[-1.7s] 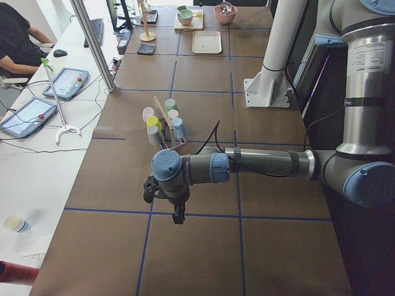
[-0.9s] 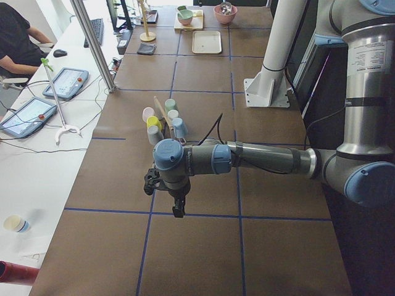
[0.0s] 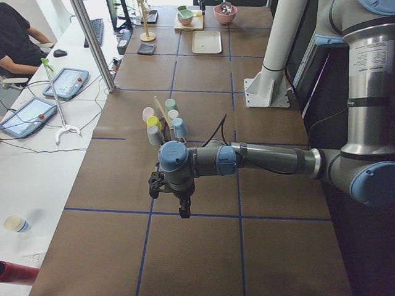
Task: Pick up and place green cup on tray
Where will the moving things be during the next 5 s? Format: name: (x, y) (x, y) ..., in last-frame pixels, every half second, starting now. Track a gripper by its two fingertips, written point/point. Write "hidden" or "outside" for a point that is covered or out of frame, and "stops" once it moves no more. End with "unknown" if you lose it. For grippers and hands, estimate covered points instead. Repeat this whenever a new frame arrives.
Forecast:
cream tray: (207, 42) (207, 42) (207, 42) (207, 42) (207, 42) (207, 42) (207, 42) (206, 43) (204, 47) (201, 52) (200, 59)
robot's left gripper: (188, 214)/(189, 191) (187, 211)/(188, 189) (187, 207)/(187, 185) (185, 203)/(185, 181) (185, 202)/(185, 180) (185, 202)/(185, 180) (185, 202)/(185, 180) (184, 202)/(184, 180) (182, 201)/(183, 179) stops
robot's right gripper: (204, 15)/(201, 10) (205, 20)/(203, 16) (204, 23)/(203, 18) (203, 29)/(203, 25) (206, 33)/(206, 29) (207, 34)/(207, 31) (207, 34)/(207, 32) (207, 33)/(207, 33) (205, 33)/(205, 33) (201, 37)/(201, 36) (200, 47)/(200, 47)

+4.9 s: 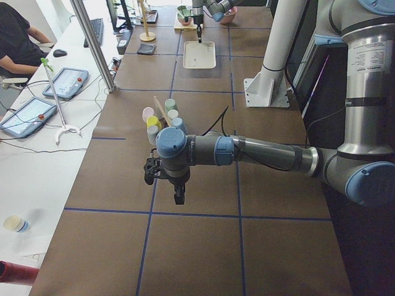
cream tray: (199, 55) (201, 68) (203, 82) (205, 93) stops
robot's left gripper: (182, 200)/(183, 178) (180, 199)/(182, 178) (180, 198)/(182, 177) (180, 198)/(182, 177) (180, 198)/(182, 177) (180, 198)/(182, 177) (179, 197)/(181, 175) (171, 166)/(177, 147) (170, 124)/(181, 113) (175, 103)/(190, 101) (176, 96)/(191, 103)
robot's right gripper: (200, 44)/(200, 43) (202, 60)/(202, 60) (207, 76)/(208, 75) (208, 78)/(208, 78) (206, 77)/(206, 77) (205, 77)/(205, 76) (205, 76)/(205, 74) (201, 66)/(202, 62) (197, 57)/(199, 53) (192, 42)/(195, 38) (193, 27)/(194, 23)

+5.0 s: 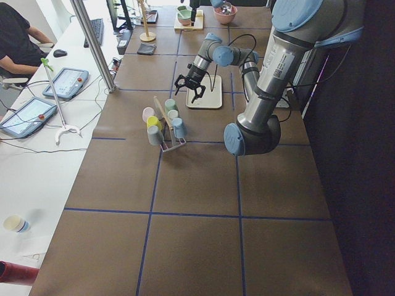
robot's left gripper: (176, 96)/(191, 103) (176, 93)/(189, 103) (175, 92)/(187, 101) (172, 98)/(183, 107) (170, 99)/(181, 108) (170, 101)/(180, 110) (168, 103)/(179, 111) (166, 104)/(177, 112) (162, 104)/(173, 113) stops
robot's right gripper: (193, 27)/(194, 23) (196, 24)/(197, 20) (199, 24)/(201, 20) (200, 25)/(202, 20) (200, 25)/(202, 20) (201, 25)/(202, 20) (201, 25)/(203, 20) (201, 25)/(203, 20) (200, 24)/(202, 19) (199, 21)/(201, 16) (199, 21)/(201, 17)

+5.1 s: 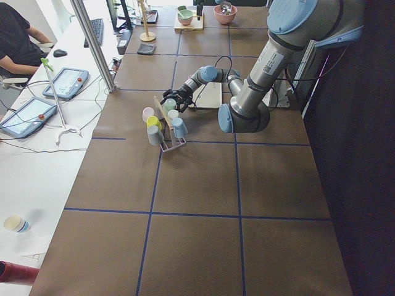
green cup: (170, 106) (169, 105) (168, 104) (171, 93) (174, 81) (175, 75) (175, 70) (176, 66) (179, 67) (185, 71) (189, 75)
robot's left gripper: (161, 106)/(172, 115) (161, 106)/(171, 115) (161, 104)/(169, 112) (163, 92)/(171, 101) (168, 80)/(176, 89) (168, 71)/(177, 78) (167, 70)/(176, 73) (168, 68)/(176, 66) (176, 67)/(184, 63) (182, 73)/(190, 68) (186, 80)/(194, 76)

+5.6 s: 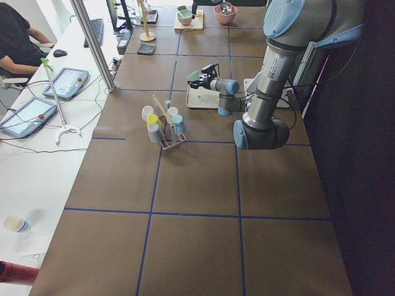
green cup: (193, 78) (196, 80) (197, 82) (197, 85) (197, 86) (197, 86) hidden hidden hidden hidden hidden
robot's left gripper: (189, 83)/(197, 78) (191, 83)/(199, 79) (192, 85)/(200, 81) (193, 85)/(201, 81) (192, 84)/(202, 79) (193, 74)/(203, 70) (185, 64)/(196, 61) (166, 74)/(175, 70) (144, 97)/(153, 90) (148, 134)/(155, 120) (158, 177)/(166, 159)
robot's right gripper: (194, 19)/(195, 16) (194, 19)/(195, 16) (194, 19)/(195, 16) (194, 19)/(195, 16) (194, 19)/(195, 16) (194, 20)/(195, 16) (193, 19)/(195, 16) (192, 19)/(194, 15) (192, 16)/(193, 12) (192, 15)/(193, 11) (194, 11)/(194, 6)

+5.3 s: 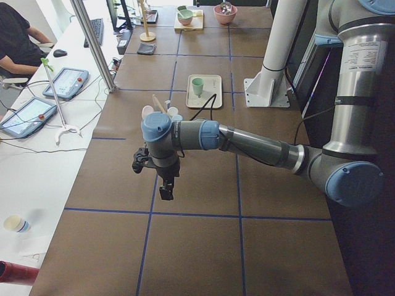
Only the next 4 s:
robot's left gripper: (169, 196)/(175, 176) (181, 210)/(185, 188) (181, 209)/(185, 187) (178, 207)/(184, 185) (179, 208)/(184, 186) (177, 206)/(182, 184) (178, 207)/(183, 185) (178, 208)/(183, 186) (179, 211)/(182, 189)

